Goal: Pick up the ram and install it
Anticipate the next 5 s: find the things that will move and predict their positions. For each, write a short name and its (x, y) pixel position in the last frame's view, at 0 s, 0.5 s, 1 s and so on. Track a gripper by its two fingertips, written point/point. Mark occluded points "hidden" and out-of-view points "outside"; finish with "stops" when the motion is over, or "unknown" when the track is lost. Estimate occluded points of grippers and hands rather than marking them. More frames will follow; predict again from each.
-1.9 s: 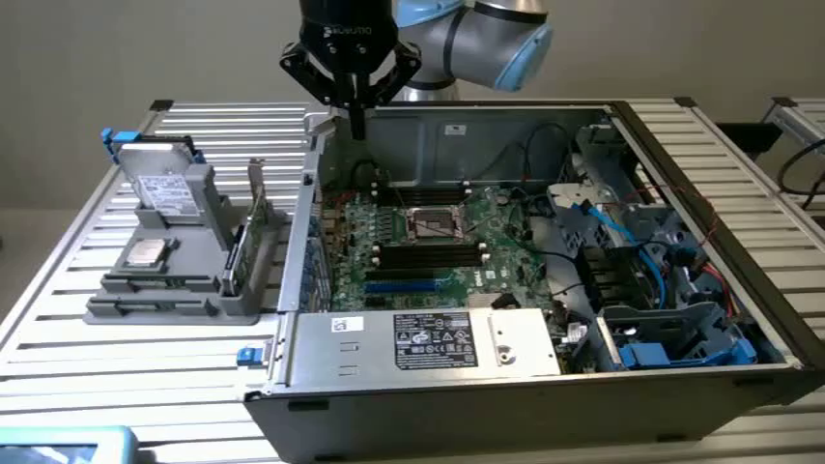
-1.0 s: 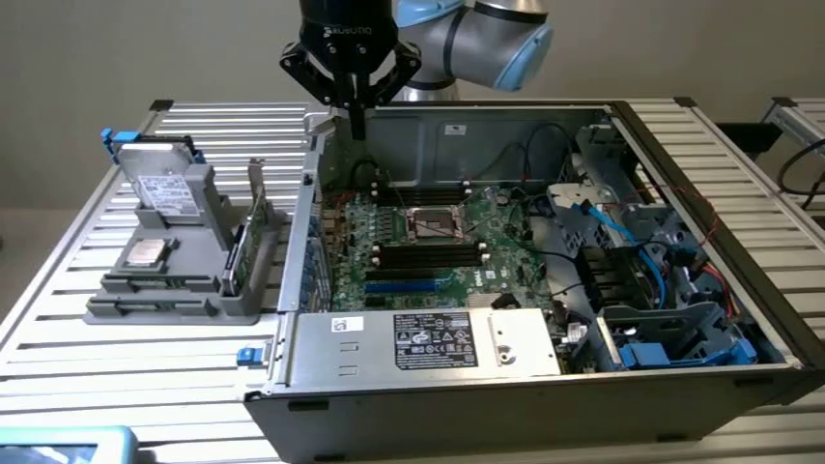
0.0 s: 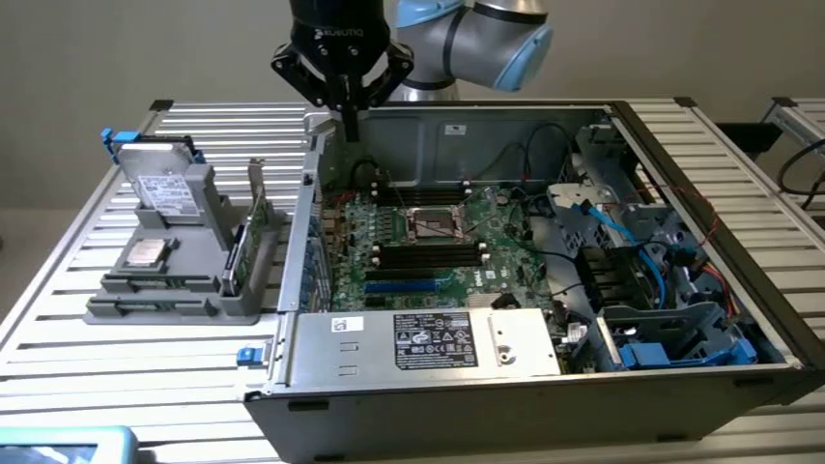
gripper: (352, 137)/(351, 137) (337, 142)/(337, 142) (320, 148)/(320, 148) (300, 152)/(300, 152) (280, 156)/(279, 156) (262, 160)/(262, 160) (248, 168)/(248, 168) (239, 174)/(238, 174) (226, 180)/(226, 180) (212, 186)/(212, 186) (197, 192)/(196, 192)

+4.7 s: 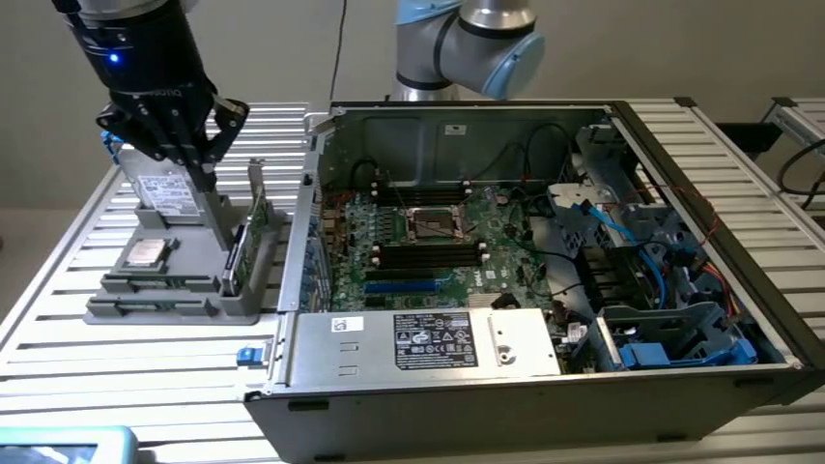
gripper: (206, 188)/(206, 188) (191, 193)/(190, 193) (183, 198)/(183, 198) (171, 202)/(170, 202) (155, 206)/(154, 206) (141, 210)/(141, 210) (130, 214)/(129, 214) (119, 217)/(118, 217) (111, 219)/(110, 219) stops

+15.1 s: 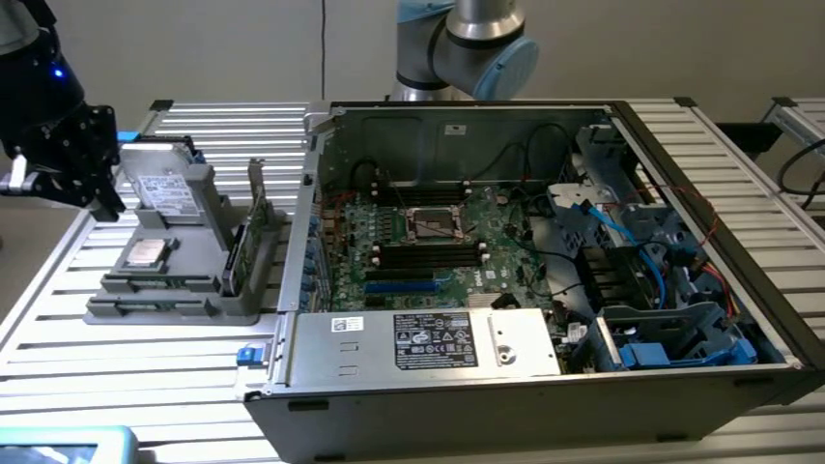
gripper: (115, 213)/(110, 221) (118, 209)/(107, 226) (121, 213)/(109, 231) (124, 218)/(113, 237) (127, 224)/(117, 243) (129, 231)/(119, 250) (131, 238)/(121, 257) (131, 243)/(122, 262) (133, 249)/(124, 267) (135, 253)/(126, 272) (137, 257)/(128, 276)

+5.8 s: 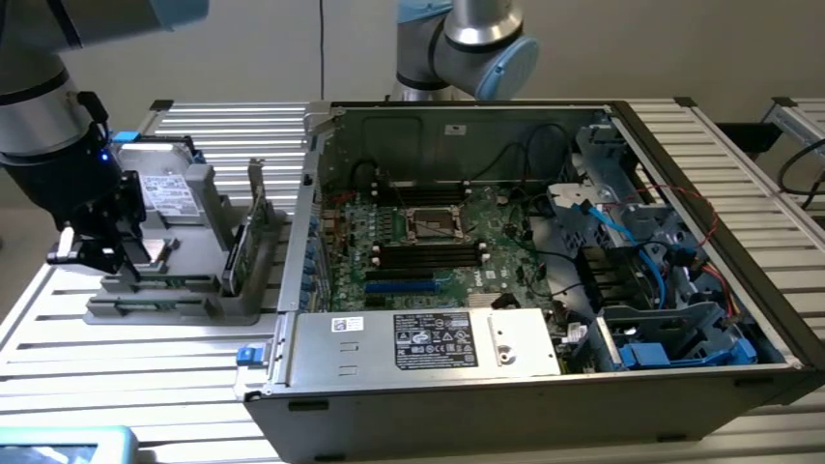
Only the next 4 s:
gripper: (141, 264)/(132, 282) (145, 268)/(136, 286) (148, 274)/(139, 293) (151, 279)/(143, 298) (154, 284)/(146, 302) (157, 288)/(149, 306) (159, 289)/(151, 308) stops

